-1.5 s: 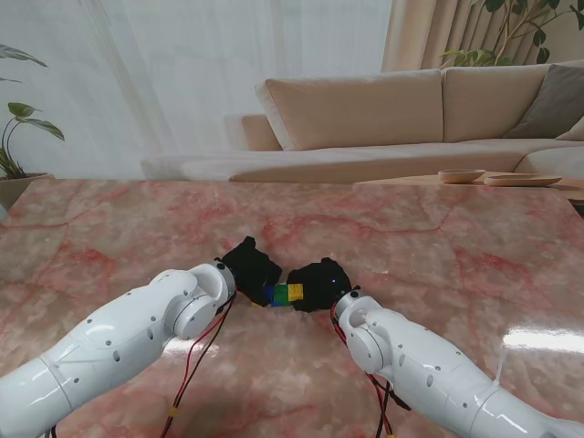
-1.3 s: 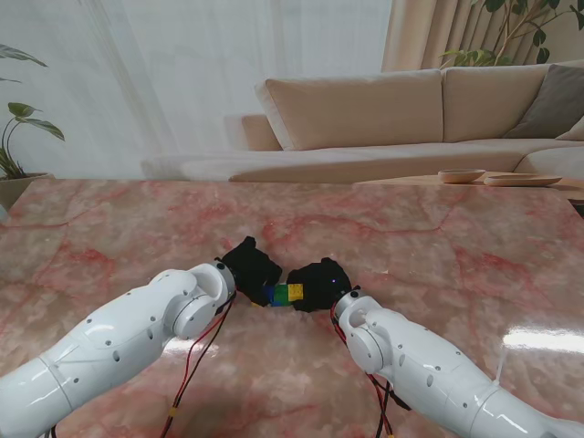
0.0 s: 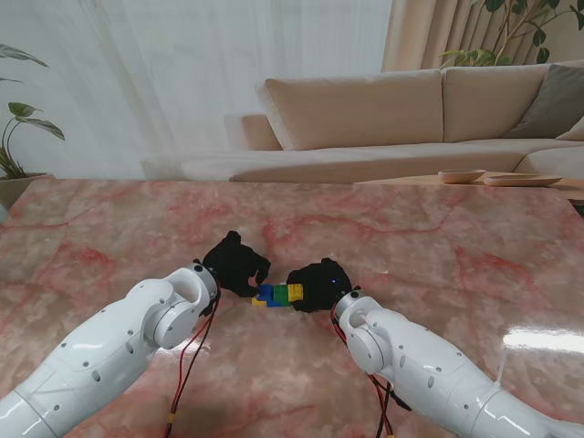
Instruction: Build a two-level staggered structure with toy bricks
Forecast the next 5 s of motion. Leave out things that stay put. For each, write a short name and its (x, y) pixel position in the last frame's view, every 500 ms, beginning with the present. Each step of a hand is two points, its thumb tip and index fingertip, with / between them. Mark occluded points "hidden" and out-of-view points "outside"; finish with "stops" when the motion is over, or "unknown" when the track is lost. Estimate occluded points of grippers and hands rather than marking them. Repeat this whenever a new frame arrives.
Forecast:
left hand: (258, 294)/(258, 281) (264, 292)/(264, 283) (266, 291)/(266, 282) (268, 290)/(266, 282) (270, 289)/(266, 282) (270, 289)/(266, 282) (271, 289)/(266, 282) (270, 294)/(275, 278) (262, 287)/(268, 266) (253, 288)/(254, 256) (248, 292)/(247, 256)
right hand: (292, 305)/(287, 283) (291, 305)/(287, 283) (290, 305)/(287, 283) (290, 305)/(287, 283) (292, 305)/(287, 283) (292, 305)/(287, 283) (293, 305)/(287, 283) (292, 306)/(287, 284) (291, 308)/(285, 284) (290, 314)/(288, 276) (299, 304)/(297, 262)

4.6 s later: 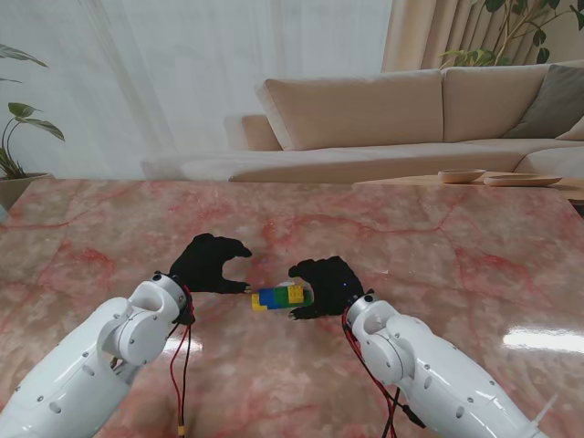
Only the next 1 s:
right hand: (289, 316)/(289, 275) (303, 302)/(301, 261) (324, 292)/(321, 258)

